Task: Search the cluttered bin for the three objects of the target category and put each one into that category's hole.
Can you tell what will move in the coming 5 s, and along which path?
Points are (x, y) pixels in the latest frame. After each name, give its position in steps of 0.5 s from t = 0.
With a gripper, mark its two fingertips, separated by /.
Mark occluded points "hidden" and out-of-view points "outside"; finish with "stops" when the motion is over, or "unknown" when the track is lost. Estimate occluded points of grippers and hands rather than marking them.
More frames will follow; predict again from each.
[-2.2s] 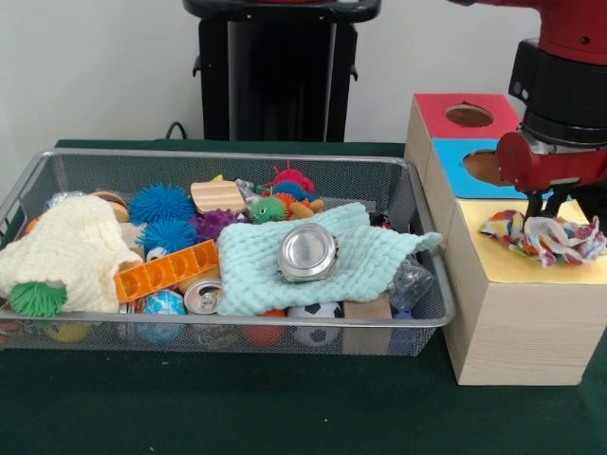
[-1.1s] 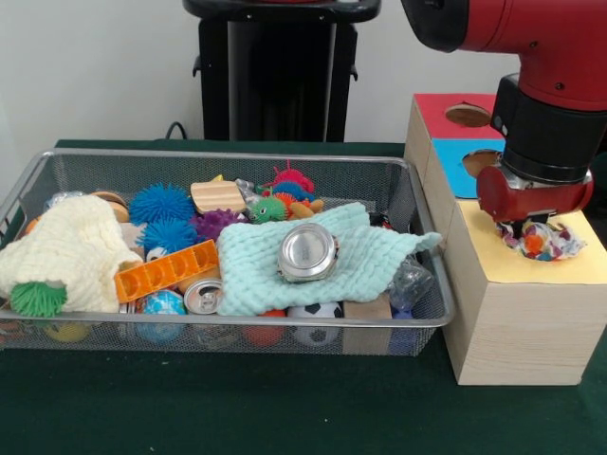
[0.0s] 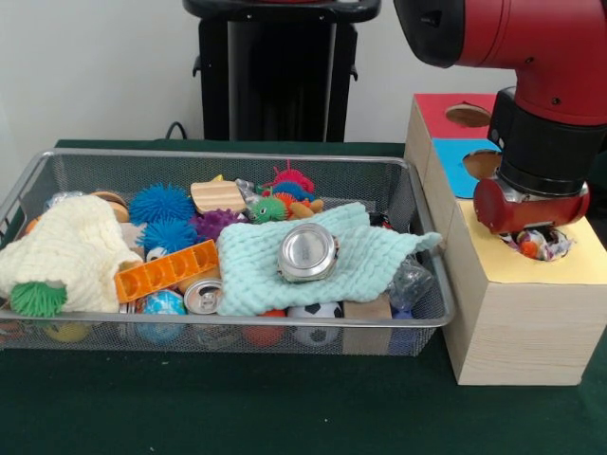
crumpled multicoloured paper: (536, 243) (539, 245) (535, 245) (534, 246) (534, 246) (533, 246) (532, 246) (533, 246) (535, 252) (540, 266) (541, 268)
gripper: (506, 279)/(506, 279) (528, 290)/(507, 293) (525, 289)/(504, 292) (525, 290)/(503, 293) (526, 290)/(503, 293) (526, 290)/(503, 293) (525, 290)/(503, 293) (529, 256)/(506, 259) (527, 220)/(498, 223) (516, 198)/(477, 200) (517, 193)/(478, 194)

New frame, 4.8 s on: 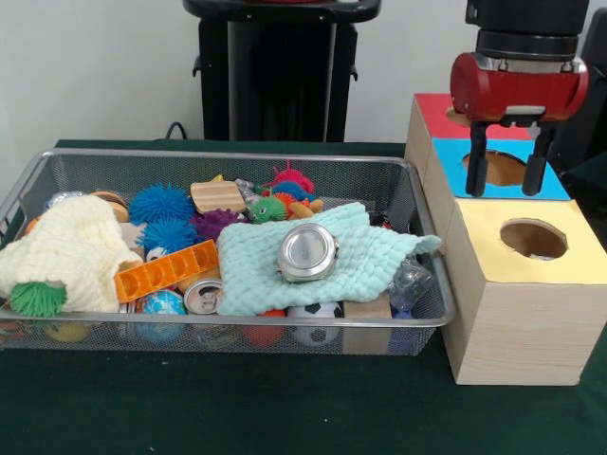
gripper: (517, 194)/(478, 195) (512, 193)/(473, 195) (474, 198)/(434, 198) (385, 200)/(343, 198) (322, 187)/(280, 183) (333, 189)/(292, 186) (346, 194)/(306, 192) (344, 208)/(306, 207) (336, 232)/(301, 231) (332, 248)/(299, 249) (331, 260)/(299, 261)

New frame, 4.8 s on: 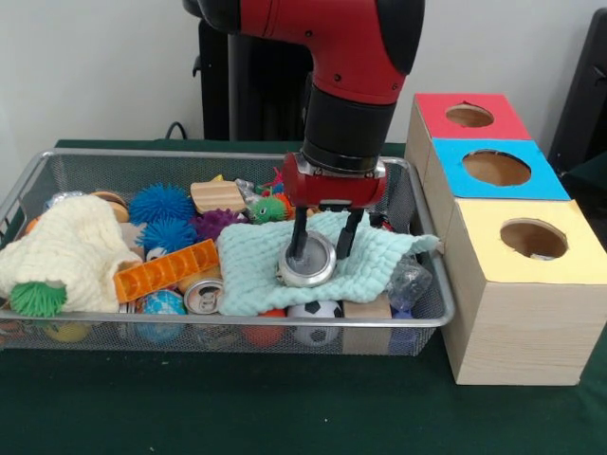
crushed silver can: (306, 260) (299, 265) (293, 268) (289, 265) (264, 244) (193, 182) (171, 152) (192, 141) (185, 107) (123, 68) (91, 52)
mint green cloth: (316, 263) (316, 266) (315, 266) (313, 264) (298, 261) (242, 253) (202, 244) (218, 235) (218, 201) (142, 161) (111, 146)
gripper: (331, 257)/(299, 257) (326, 277)/(294, 278) (312, 290)/(282, 291) (290, 291)/(278, 291) (285, 272)/(272, 273) (184, 202)/(169, 202) (157, 167)/(141, 166) (193, 164)/(177, 164) (191, 127)/(177, 126) (120, 84)/(105, 82) (73, 64)/(58, 62)

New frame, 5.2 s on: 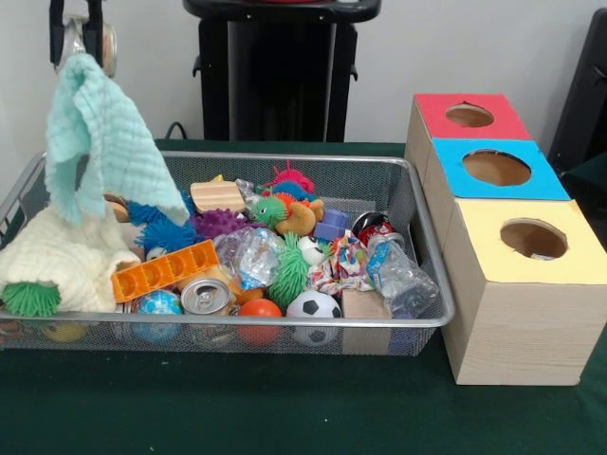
crushed silver can: (86, 50) (95, 57) (94, 113) (109, 168) (120, 190) stops
mint green cloth: (108, 144) (127, 148) (118, 182) (123, 208) (128, 215) stops
gripper: (80, 67)/(65, 65) (88, 74)/(73, 73) (93, 81)/(69, 79) (114, 90)/(73, 87) (139, 98)/(96, 92) (181, 96)/(141, 95) (269, 109)/(234, 113) (334, 129)/(303, 137) (360, 153)/(330, 162) (352, 176)/(323, 184) (340, 199)/(310, 206)

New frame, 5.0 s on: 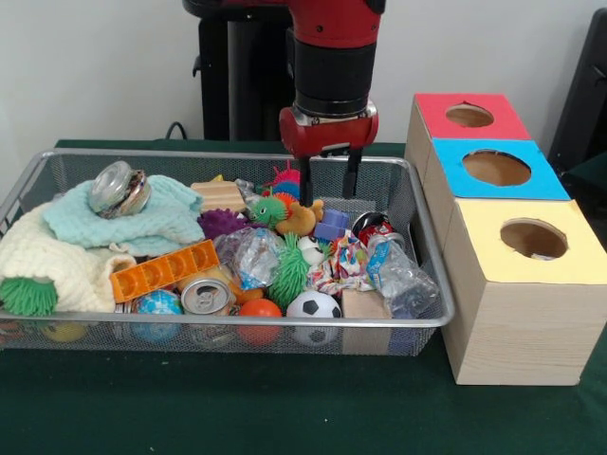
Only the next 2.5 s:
gripper: (341, 197)/(311, 203) (336, 223)/(306, 229) (327, 242)/(296, 247) (327, 250)/(296, 256) (339, 260)/(306, 266) (350, 260)/(317, 267)

